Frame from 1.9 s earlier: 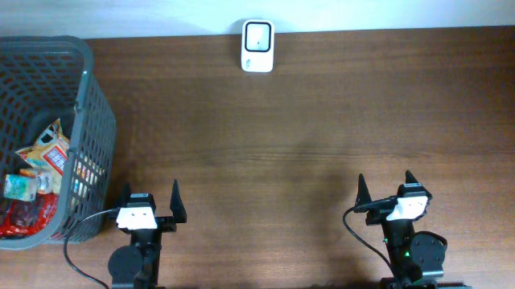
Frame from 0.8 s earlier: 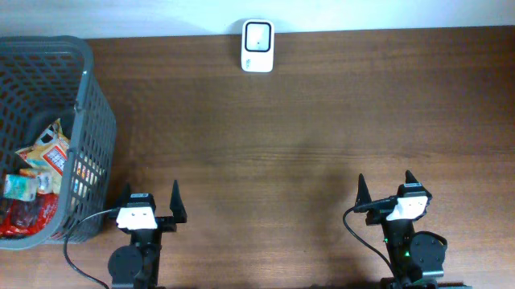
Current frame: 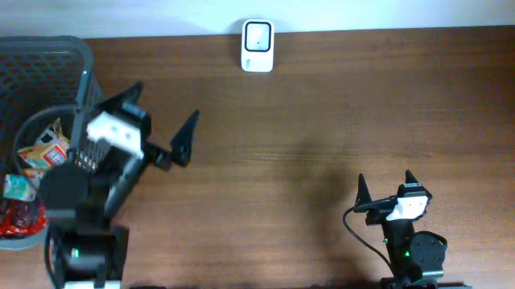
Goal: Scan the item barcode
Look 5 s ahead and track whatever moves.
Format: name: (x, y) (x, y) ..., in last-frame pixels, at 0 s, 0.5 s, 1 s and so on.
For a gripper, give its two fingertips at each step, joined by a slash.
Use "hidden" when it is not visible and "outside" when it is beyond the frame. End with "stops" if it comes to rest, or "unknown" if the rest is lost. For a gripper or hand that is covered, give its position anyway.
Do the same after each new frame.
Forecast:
small orange box: (38, 180) (38, 180) hidden hidden hidden hidden hidden (37, 93) (145, 105) (279, 119) (306, 122)
robot's left gripper: (138, 80)/(191, 106) outside/(20, 87) (11, 185)/(42, 155) (15, 179)/(36, 158) (33, 180)/(33, 180) (24, 184)/(54, 155) (37, 178)/(46, 170) (22, 116)/(22, 116) (233, 56)/(234, 56) (290, 118)/(315, 120) (102, 35)/(133, 18)

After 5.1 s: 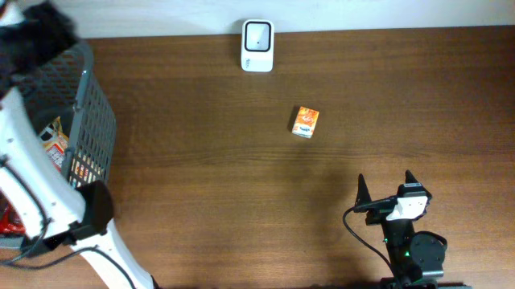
yellow snack bag: (47, 153) (47, 153) hidden (31, 71) (153, 80) (249, 112) (258, 129) stops
teal tissue pack: hidden hidden hidden (39, 170) (39, 170) (39, 170) hidden (39, 170) hidden hidden (58, 154)
red snack bag: (27, 214) (27, 214) (27, 214) (31, 207) (32, 205) (32, 205) (32, 205) hidden (32, 205) stops
robot's left gripper: (35, 45)/(68, 21) (42, 151)/(71, 130) (61, 170)/(78, 159) (21, 99)/(21, 99) (183, 55)/(183, 55) (251, 123)/(260, 123) (121, 50)/(156, 40) (8, 148)/(35, 125) (37, 176)/(55, 160) (45, 177)/(45, 177) (34, 103)/(39, 99)

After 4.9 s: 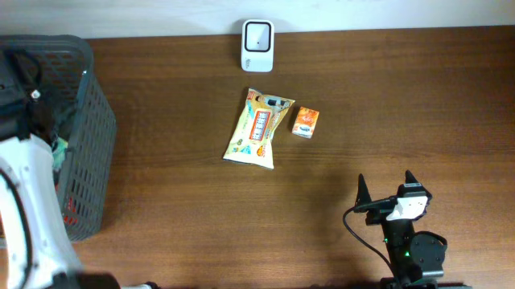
teal tissue pack: (58, 153) (57, 156) hidden (56, 50) (276, 98) (289, 170) stops
red snack bag: (32, 205) (33, 209) (33, 209) (33, 209) (33, 209) (33, 209) (33, 209) (33, 209) (54, 151) (74, 93) (195, 81)
robot's left gripper: (44, 109)/(44, 109) (28, 157)/(52, 141) (58, 154)/(60, 153) (66, 52)/(69, 49) (264, 100)/(269, 101) (270, 106)/(300, 116) (54, 81)/(106, 63) (15, 185)/(45, 150) (34, 223)/(50, 196) (31, 175)/(31, 173) (225, 78)/(227, 78)

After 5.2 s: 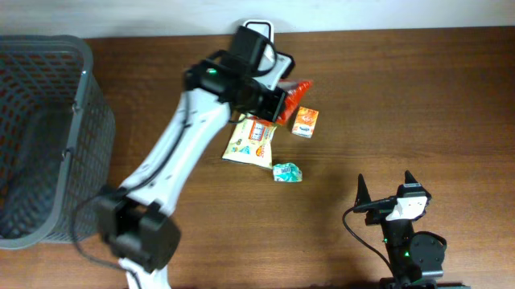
teal tissue pack: (288, 173) (278, 196) (275, 201) stops
red snack bag: (285, 101) (303, 146) (307, 157) (307, 157) (307, 157) (307, 157) (307, 157) (307, 157) (313, 146) (319, 120) (343, 146)
robot's left gripper: (281, 104)/(283, 104) (267, 99)/(303, 111) (162, 93)/(202, 85) (147, 92)/(188, 83) stops
robot's right gripper: (362, 176)/(405, 172) (362, 176)/(405, 172) (362, 176)/(405, 172) (352, 176)/(395, 165) (323, 178)/(354, 147) (315, 151)/(342, 164) (297, 142)/(334, 145) (278, 177)/(313, 163) (311, 160)/(314, 159) (316, 116)/(317, 116) (395, 157)/(408, 168)

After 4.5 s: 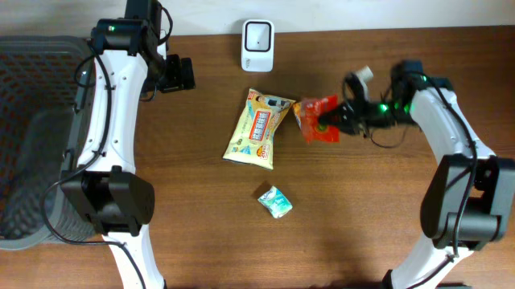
red snack bag: (319, 119) (345, 148) (345, 162) (323, 157) stops
robot's right gripper: (320, 120)/(320, 120) (393, 159)/(404, 166) (343, 153)/(344, 153) (310, 113)/(322, 116) (305, 102)/(318, 102) (312, 93)/(312, 93) (268, 26)/(268, 25) (370, 15)/(370, 15) (508, 119)/outside (298, 173)/(329, 164) (272, 204)/(286, 199)

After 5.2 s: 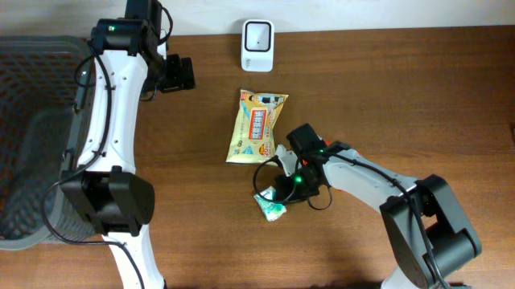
teal tissue pack: (270, 204) (278, 10) hidden (500, 131) stops
red snack bag: (323, 158) (323, 158) (323, 158) (323, 158) (322, 152) (320, 145) (319, 120) (317, 84) (275, 28) (397, 63) (474, 101)
robot's right gripper: (275, 200)/(275, 200) (286, 10)/(287, 10) (291, 12)/(291, 12) outside (377, 111)/(399, 122) (330, 159)/(330, 159) (355, 103)/(355, 103) (365, 130)/(394, 140) (280, 36)/(280, 36) (267, 39)/(268, 39) (472, 116)/(497, 143)

